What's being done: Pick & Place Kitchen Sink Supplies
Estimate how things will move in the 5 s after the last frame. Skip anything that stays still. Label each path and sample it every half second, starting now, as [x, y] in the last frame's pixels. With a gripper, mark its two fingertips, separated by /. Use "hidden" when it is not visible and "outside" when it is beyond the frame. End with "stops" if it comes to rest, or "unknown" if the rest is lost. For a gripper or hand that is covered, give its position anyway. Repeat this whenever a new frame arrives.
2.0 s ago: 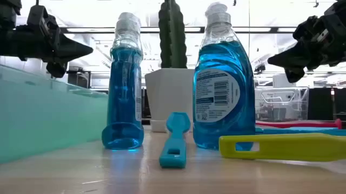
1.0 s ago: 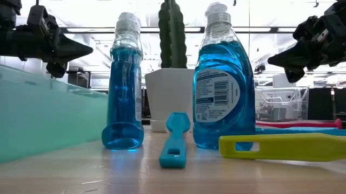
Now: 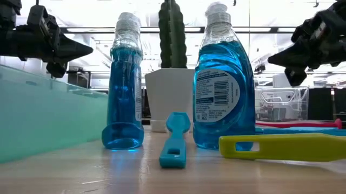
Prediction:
blue sponge: [339, 136] [339, 136] [339, 136] [339, 136] [339, 136] [339, 136] [339, 136] [339, 135] [331, 127] [309, 92] [287, 58]
robot's right gripper: [268, 59]/[268, 59] [267, 52]/[267, 52] [268, 14]/[268, 15] outside outside outside outside outside outside outside [305, 44]/[305, 45]

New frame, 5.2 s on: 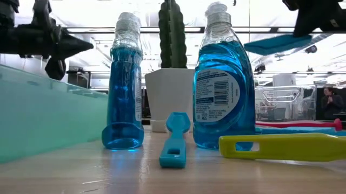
robot's left gripper: [92, 49]/[92, 49] [92, 31]/[92, 31] outside outside outside outside outside outside outside outside outside
robot's right gripper: [295, 38]/[295, 38] [265, 12]/[265, 13] outside outside outside outside outside outside outside outside outside

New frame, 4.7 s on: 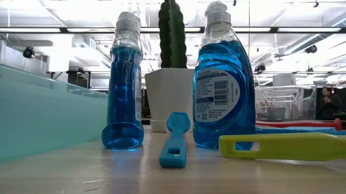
blue sponge: hidden hidden hidden hidden hidden hidden hidden hidden hidden [24, 35] [31, 75]
robot's right gripper: outside outside outside outside outside outside outside outside outside [45, 33]/[46, 33] [55, 75]/[55, 76]

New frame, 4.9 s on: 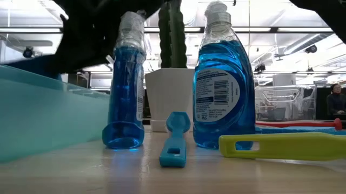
blue sponge: [28, 74] [44, 80] [53, 84] hidden hidden hidden hidden hidden hidden hidden hidden
robot's right gripper: [52, 72]/[52, 72] [59, 77]/[59, 77] [69, 85]/[69, 85] [78, 104]/[79, 104] [79, 110]/[80, 110] [75, 111]/[83, 112] [65, 89]/[76, 92] [68, 46]/[78, 53] outside outside outside

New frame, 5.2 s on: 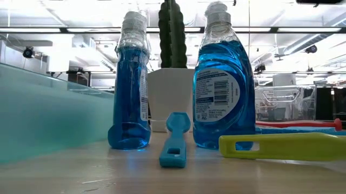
blue sponge: [327, 140] [327, 140] [327, 139] [328, 82] [330, 4] hidden hidden hidden hidden hidden hidden

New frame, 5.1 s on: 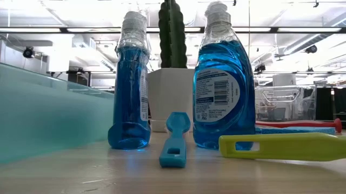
blue sponge: hidden hidden [77, 3] [72, 21] [68, 39] [65, 55] [65, 68] [61, 75] stops
robot's left gripper: outside outside [75, 5]/[75, 4] [67, 38]/[65, 36] [72, 41]/[69, 38] [64, 47]/[62, 45] [61, 57]/[59, 55] [60, 61]/[57, 60] stops

